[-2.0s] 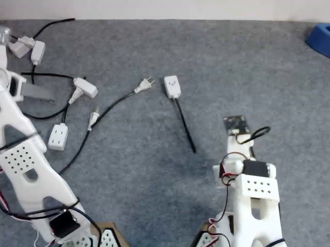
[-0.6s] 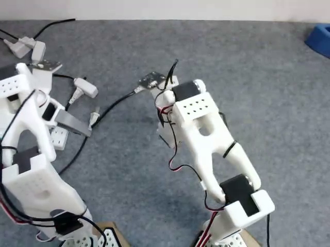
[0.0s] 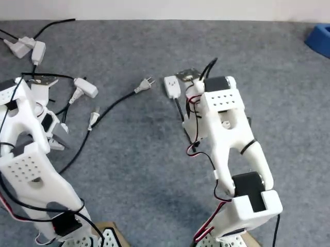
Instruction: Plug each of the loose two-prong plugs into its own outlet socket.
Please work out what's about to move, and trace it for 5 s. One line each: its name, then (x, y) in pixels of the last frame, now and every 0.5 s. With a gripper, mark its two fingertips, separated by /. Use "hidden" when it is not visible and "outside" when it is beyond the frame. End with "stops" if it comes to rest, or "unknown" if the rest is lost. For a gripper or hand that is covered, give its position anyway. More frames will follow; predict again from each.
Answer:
white outlet socket with black cord: (58, 136) (69, 134) (114, 101) (135, 136) (134, 156) (131, 168) (128, 177) stops
joined white plug and socket with black cords: (82, 90) (91, 89) hidden (124, 69) stops
left gripper: (70, 148)/(44, 141) (78, 142)/(61, 135) (118, 109)/(106, 99) (133, 147)/(128, 132) (131, 167)/(128, 151) (126, 177)/(125, 161) (122, 187)/(122, 167) (107, 154)/(95, 135) (100, 129)/(81, 116) (96, 123)/(86, 117) (90, 122)/(81, 116)
right gripper: (194, 147)/(202, 144) (217, 155)/(225, 154) (228, 168)/(236, 168) (234, 172)/(242, 172) (233, 169)/(241, 170) (231, 165)/(238, 166) (228, 162)/(236, 163) (224, 162)/(232, 163) (216, 160)/(225, 160) (205, 163)/(214, 161) (207, 165)/(217, 163)

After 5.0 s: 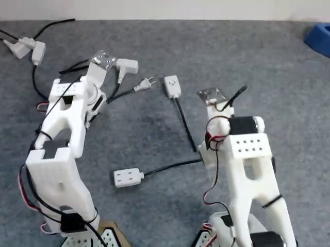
white two-prong plug with black cord: (88, 118) (72, 121) (63, 122) (63, 122) (63, 122) (118, 141) (173, 160) (190, 146) (186, 144) stops
left gripper: (90, 122)/(81, 116) (84, 123)/(63, 115) (81, 129)/(53, 117) (74, 140)/(52, 126) (68, 125)/(58, 121) (120, 145)/(115, 139) (173, 165)/(171, 156) (192, 161)/(187, 144) (131, 103)/(114, 96) (105, 98)/(77, 96) (96, 102)/(67, 99)
right gripper: (207, 165)/(217, 163) (207, 167)/(216, 165) (207, 168)/(216, 166) (207, 168)/(216, 166) (207, 168)/(216, 166) (221, 173)/(229, 173) (235, 178)/(243, 180) (235, 178)/(243, 180) (214, 172)/(232, 174) (178, 139)/(195, 153) (176, 137)/(193, 153)

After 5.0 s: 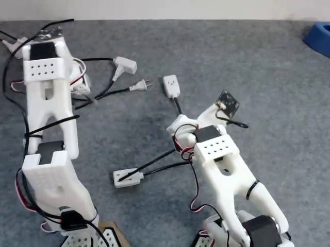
white two-prong plug with black cord: (186, 144) (186, 144) (186, 144) (184, 147) (182, 151) (179, 161) (156, 132) (144, 138) (135, 151) (125, 152) (122, 148)
left gripper: (96, 102)/(67, 99) (89, 103)/(60, 100) (89, 103)/(60, 100) (88, 105)/(60, 100) (87, 106)/(60, 101) (86, 116)/(62, 103) (77, 86)/(52, 81) (89, 95)/(55, 90) (107, 114)/(62, 105) (115, 126)/(67, 114) (120, 134)/(74, 121)
right gripper: (176, 137)/(193, 153) (177, 137)/(193, 153) (181, 141)/(189, 150) (180, 147)/(188, 150) (179, 153)/(186, 149) (179, 166)/(181, 156) (154, 137)/(160, 128) (142, 142)/(148, 134) (133, 156)/(139, 148) (123, 157)/(129, 149) (120, 153)/(127, 145)

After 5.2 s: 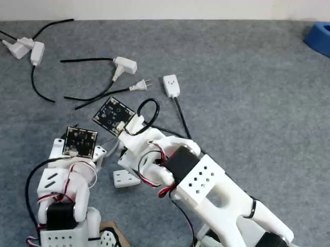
white two-prong plug with black cord: (124, 148) (118, 155) (101, 171) (98, 174) stops
left gripper: (122, 137)/(77, 125) (115, 136)/(67, 127) (74, 126)/(29, 130) (38, 143)/(6, 150) (67, 150)/(33, 152) (97, 157)/(59, 155) (117, 164)/(78, 161) (122, 171)/(85, 172) (119, 177)/(83, 181) (116, 171)/(80, 175) (109, 180)/(83, 178)
right gripper: (121, 152)/(128, 145) (125, 159)/(134, 148) (145, 174)/(156, 157) (155, 176)/(166, 161) (173, 178)/(184, 168) (191, 181)/(202, 176) (202, 183)/(213, 180) stops

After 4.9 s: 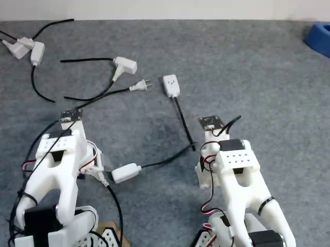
white two-prong plug with black cord: (98, 174) (92, 169) (112, 132) (186, 146) (202, 157) (208, 162) stops
left gripper: (113, 181)/(82, 179) (97, 166)/(86, 167) (117, 132)/(107, 131) (185, 145)/(177, 140) (175, 139)/(163, 133) (152, 157)/(141, 148) (121, 191)/(112, 178) (122, 191)/(112, 173) (124, 192)/(114, 172) (127, 193)/(116, 172) (129, 195)/(119, 172)
right gripper: (202, 183)/(213, 181) (204, 183)/(215, 181) (218, 180)/(229, 180) (249, 178)/(258, 182) (250, 179)/(260, 184) (243, 177)/(253, 181) (229, 173)/(240, 175) (226, 172)/(236, 175) stops

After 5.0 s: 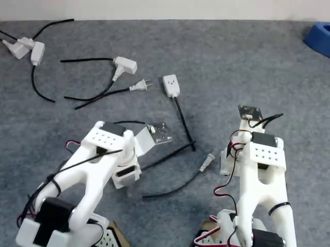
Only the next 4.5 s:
white outlet socket with black cord: (126, 177) (122, 145) (121, 156) (122, 165) (123, 163) (124, 160) (124, 157) (126, 159) (129, 161) (131, 162)
left gripper: (129, 195)/(119, 172) (123, 156)/(116, 140) (121, 152)/(113, 137) (119, 155)/(109, 142) (121, 166)/(110, 153) (116, 163)/(105, 151) (111, 160)/(102, 149) (111, 158)/(102, 148) (111, 151)/(101, 141) (110, 146)/(101, 136)

